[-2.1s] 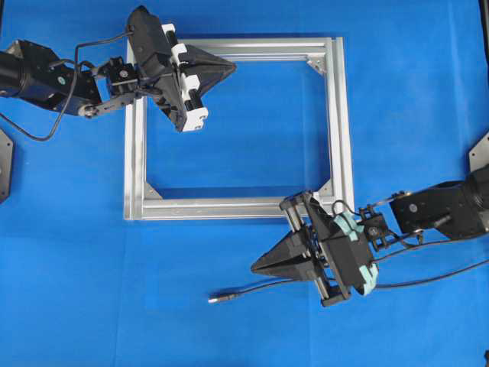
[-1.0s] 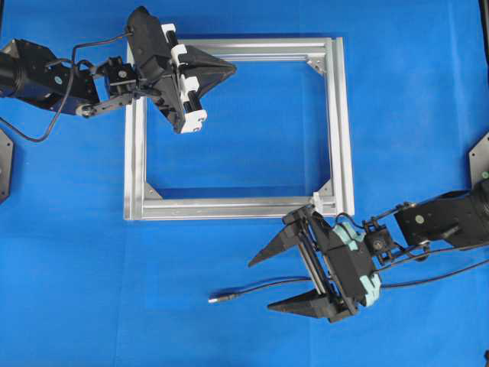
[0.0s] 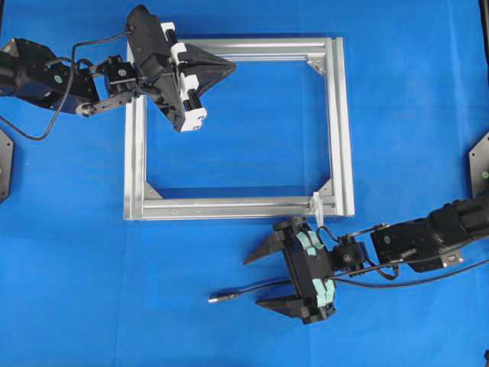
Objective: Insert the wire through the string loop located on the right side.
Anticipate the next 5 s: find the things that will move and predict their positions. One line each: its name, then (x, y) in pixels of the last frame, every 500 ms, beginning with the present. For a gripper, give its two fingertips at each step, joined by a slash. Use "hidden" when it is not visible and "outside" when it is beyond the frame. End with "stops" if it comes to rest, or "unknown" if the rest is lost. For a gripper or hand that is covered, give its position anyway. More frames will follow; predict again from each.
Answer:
black wire with plug: (348, 284) (347, 278) (347, 278) (347, 278) (348, 279) (349, 280) (351, 278) (362, 271) (396, 251) (413, 234) (409, 211)
robot's right gripper: (247, 310)/(237, 262) (242, 288)/(241, 285) (242, 287)/(242, 285) (244, 290)/(243, 289) (246, 290)/(245, 289) (246, 290)/(245, 289) (246, 290)/(245, 289) (268, 284)/(268, 283) (345, 257)/(345, 255) (379, 246)/(379, 245) (371, 216)/(371, 215)

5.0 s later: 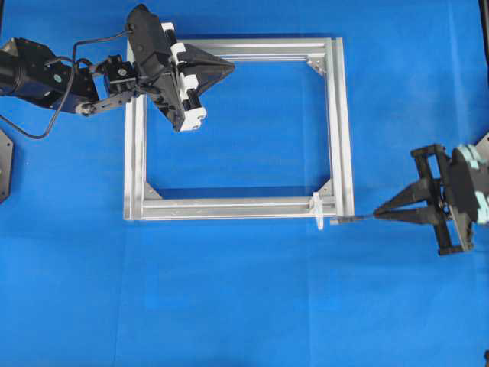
black wire with plug: (410, 211) (408, 203) (408, 201) (408, 201) (408, 201) (401, 206) (392, 211) (387, 213) stops
robot's left gripper: (228, 70)/(229, 73) (228, 69)/(229, 72) (228, 70)/(229, 73) (228, 69)/(229, 72) (228, 69)/(229, 72) (228, 69)/(229, 72) (228, 70)/(229, 73) (228, 70)/(229, 73) (225, 114)/(226, 118) (208, 206)/(208, 210) (239, 208)/(239, 211)
robot's right gripper: (372, 219)/(371, 218) (369, 208)/(369, 206) (369, 208)/(369, 206) (369, 208)/(369, 206) (369, 208)/(369, 206) (368, 207)/(368, 206) (340, 211)/(340, 210) (322, 213)/(321, 212) stops

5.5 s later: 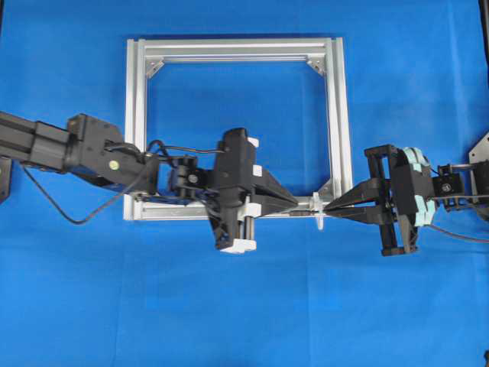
black wire with plug: (386, 214) (386, 214) (386, 214) (386, 214) (386, 214) (386, 214) (386, 214) (386, 214) (386, 217) (384, 217) (354, 220)
robot's left gripper: (291, 207)/(291, 211) (296, 207)/(296, 216) (296, 191)/(294, 242) (294, 194)/(292, 243) (294, 196)/(292, 244) (294, 196)/(293, 244) (294, 210)/(293, 230) (295, 216)/(295, 224) (295, 218)/(295, 225) (294, 218)/(294, 225) (241, 209)/(240, 216)
robot's right gripper: (322, 213)/(321, 212) (321, 213)/(321, 212) (321, 212)/(321, 211) (321, 213)/(321, 211) (321, 212)/(321, 211) (321, 212)/(321, 211) (321, 212)/(321, 211) (322, 213)/(322, 211) (324, 234)/(321, 193) (324, 238)/(320, 187) (324, 238)/(320, 187)

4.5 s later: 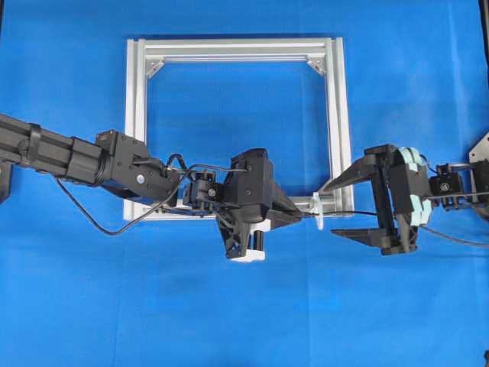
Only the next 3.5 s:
black wire with plug: (386, 217) (356, 219) (319, 221) (293, 222) (293, 218) (304, 215) (311, 214) (311, 214)
robot's left gripper: (295, 218)/(295, 225) (248, 210)/(247, 217) (159, 203)/(158, 211) (104, 209)/(102, 216) (104, 209)/(101, 217) (110, 192)/(97, 236) (107, 183)/(94, 228) (105, 177)/(93, 223)
robot's right gripper: (325, 238)/(320, 187) (325, 238)/(320, 187) (325, 238)/(320, 187) (325, 238)/(320, 187) (325, 238)/(320, 187) (325, 238)/(320, 187) (327, 230)/(322, 176) (332, 229)/(326, 174)

